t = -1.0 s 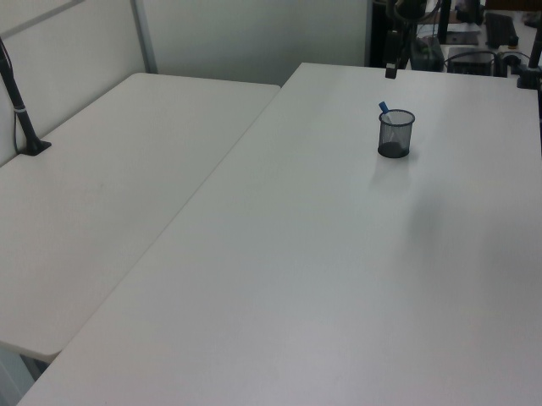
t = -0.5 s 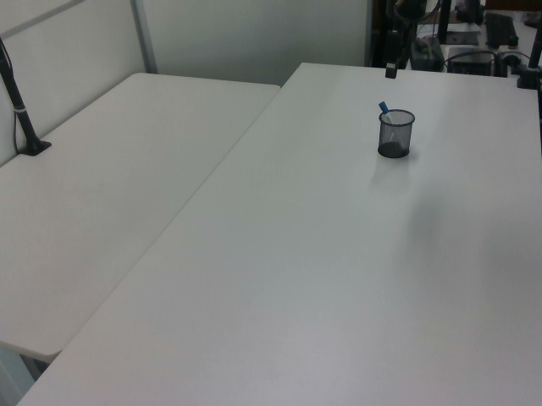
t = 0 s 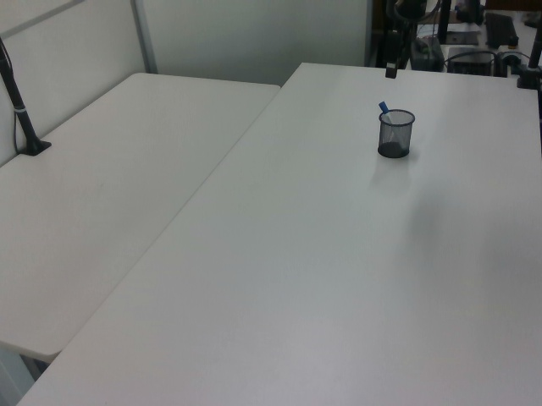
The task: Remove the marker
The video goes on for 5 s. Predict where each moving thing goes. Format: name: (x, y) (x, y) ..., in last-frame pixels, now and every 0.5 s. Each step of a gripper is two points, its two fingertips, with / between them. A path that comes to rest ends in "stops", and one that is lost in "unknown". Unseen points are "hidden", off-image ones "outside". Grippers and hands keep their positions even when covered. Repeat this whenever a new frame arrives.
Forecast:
blue and white marker: (393, 126) (393, 126) (393, 126) (393, 126) (393, 126) (393, 126) (397, 121) (401, 91) (405, 74) (394, 139) (389, 187)
gripper: (403, 60)/(391, 77) (403, 59)/(392, 76) (400, 53)/(396, 73) (390, 64)/(377, 82) (392, 89)/(378, 106) (387, 104)/(382, 111) (386, 103)/(383, 106) (392, 63)/(388, 65) (393, 48)/(390, 50) (373, 129)/(371, 132) (368, 171)/(367, 175)

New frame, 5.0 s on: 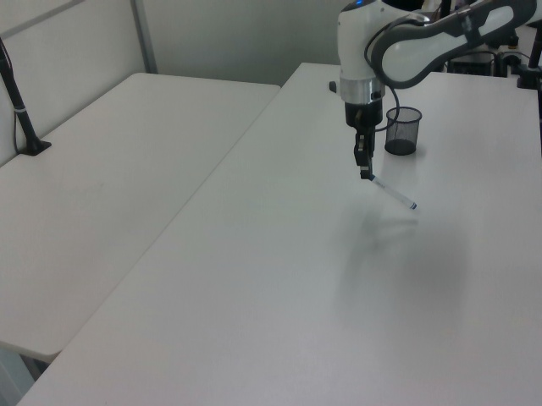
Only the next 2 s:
blue and white marker: (389, 189) (379, 204) (377, 209) (379, 205) (379, 204)
gripper: (368, 174)/(366, 177) (355, 193)/(353, 197) (356, 181)/(347, 199) (377, 122)/(366, 139) (420, 55)/(407, 70)

